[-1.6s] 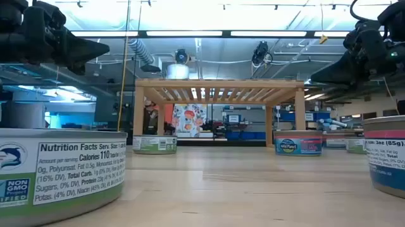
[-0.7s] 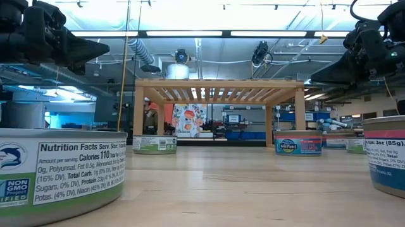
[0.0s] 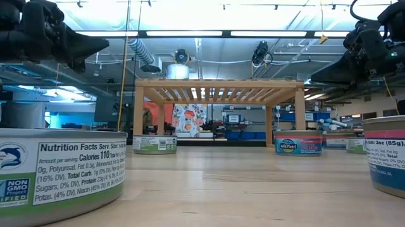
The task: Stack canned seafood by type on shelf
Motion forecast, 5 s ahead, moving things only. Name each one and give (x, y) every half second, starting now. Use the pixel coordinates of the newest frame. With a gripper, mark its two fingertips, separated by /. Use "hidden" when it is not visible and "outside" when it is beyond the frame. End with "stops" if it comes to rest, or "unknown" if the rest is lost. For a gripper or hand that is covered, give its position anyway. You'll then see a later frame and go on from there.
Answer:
robot's left gripper: (108, 43)/(108, 43) (104, 34)/(103, 33) (126, 59)/(126, 58) (132, 53)/(131, 53) (85, 100)/(84, 100) (75, 112)/(76, 112) (62, 121)/(63, 124) (51, 129)/(50, 133) (47, 133)/(47, 133) (75, 118)/(75, 118) (60, 118)/(60, 118)

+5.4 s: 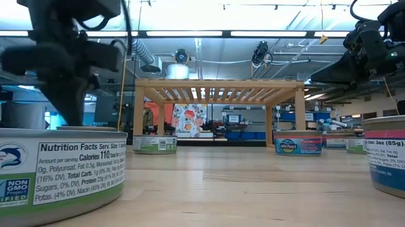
blue and pink salmon can: (86, 144) (94, 144) (99, 144) stops
robot's left gripper: (77, 130)/(77, 130) (95, 109)/(95, 109) (108, 116)/(106, 114) (110, 117)/(108, 115) (105, 125)/(102, 122) (103, 131)/(100, 129) (100, 133)/(99, 133) (99, 132)/(99, 132) (107, 127)/(107, 127) (113, 117)/(112, 116) (108, 130)/(105, 127)
robot's right gripper: (311, 79)/(311, 80) (311, 79)/(310, 80) (311, 78)/(310, 79) (311, 78)/(310, 79) (311, 78)/(310, 79) (310, 76)/(310, 77) (310, 74)/(309, 75) (317, 66)/(315, 68) (326, 61)/(323, 63) stops

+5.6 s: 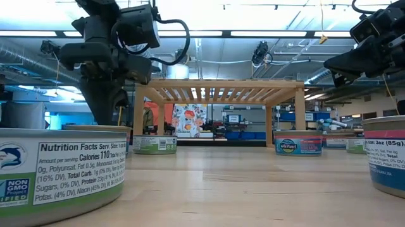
blue and pink salmon can: (97, 144) (98, 144) (98, 144) (99, 144) (99, 144) (99, 144) (99, 144) (127, 145) (171, 145) (180, 145) (179, 145)
robot's left gripper: (104, 130)/(104, 130) (121, 114)/(121, 114) (117, 95)/(117, 95) (108, 99)/(108, 99) (116, 94)/(116, 94) (105, 97)/(105, 97) (97, 120)/(97, 120) (130, 133)/(130, 133) (181, 125)/(181, 125) (170, 120)/(170, 119) (170, 134)/(170, 134)
robot's right gripper: (326, 64)/(324, 66) (326, 63)/(323, 65) (321, 45)/(318, 47) (319, 35)/(316, 38) (308, 43)/(307, 45) (307, 46)/(307, 46) (285, 42)/(284, 42) (269, 38)/(269, 39) (259, 54)/(258, 54) (232, 109)/(232, 109) (194, 121)/(194, 121)

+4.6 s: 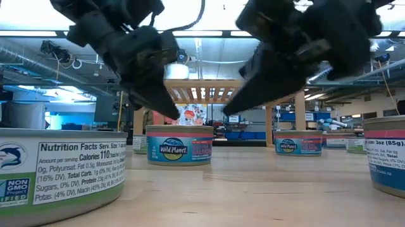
blue and pink salmon can: (180, 145) (179, 145) (182, 145) (182, 145) (179, 144) (171, 144) (170, 144) (171, 144) (177, 141) (183, 136) (186, 130)
robot's left gripper: (175, 118)/(175, 118) (172, 133)/(172, 133) (173, 130)/(173, 130) (185, 121)/(185, 121) (187, 133)/(187, 133) (176, 115)/(176, 115) (168, 121)/(168, 121) (157, 131)/(158, 131) (167, 126)/(167, 125) (174, 117)/(174, 117) (187, 100)/(187, 100)
robot's right gripper: (220, 112)/(219, 112) (197, 123)/(197, 123) (202, 111)/(202, 111) (206, 146)/(205, 146) (197, 135)/(198, 135) (186, 102)/(186, 102) (204, 133)/(204, 133) (197, 134)/(197, 134) (191, 145)/(191, 145) (197, 151)/(197, 151) (203, 158)/(203, 157)

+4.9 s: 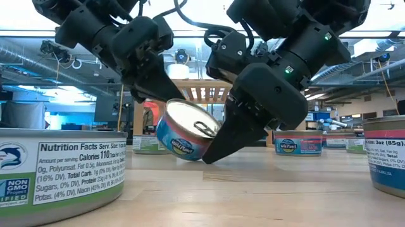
blue and pink salmon can: (189, 130) (177, 131) (177, 131) (175, 131) (175, 131) (175, 131) (175, 131) (179, 131) (187, 131) stops
robot's left gripper: (184, 104)/(184, 104) (188, 97)/(188, 96) (189, 82)/(187, 80) (180, 79)/(165, 80) (181, 88)/(163, 94) (170, 86)/(158, 92) (143, 125)/(142, 126) (179, 123)/(179, 123) (185, 74)/(180, 73) (197, 84)/(186, 85) (196, 98)/(179, 100)
robot's right gripper: (203, 158)/(203, 157) (200, 155)/(201, 155) (202, 156)/(202, 156) (210, 161)/(210, 161) (271, 123)/(271, 124) (249, 110)/(248, 111) (221, 98)/(220, 98) (218, 101)/(218, 101) (225, 109)/(225, 110) stops

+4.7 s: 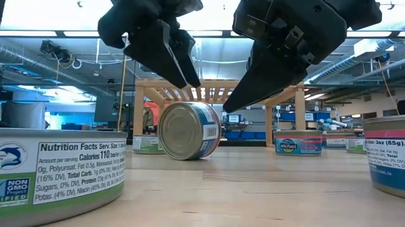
blue and pink salmon can: (189, 131) (187, 131) (180, 131) (184, 92) (177, 40) (182, 56) (175, 74) (175, 76) (174, 78) stops
robot's left gripper: (198, 86)/(184, 87) (196, 108)/(177, 112) (193, 118)/(177, 124) (192, 91)/(181, 98) (181, 37)/(177, 44) (183, 52)/(184, 58) (176, 74)/(176, 80) (175, 74)/(176, 83) (173, 75)/(171, 84) (173, 71)/(170, 79) (177, 63)/(179, 64)
robot's right gripper: (227, 109)/(227, 110) (229, 110)/(228, 111) (229, 111)/(228, 111) (230, 112)/(229, 112) (232, 111)/(232, 112) stops

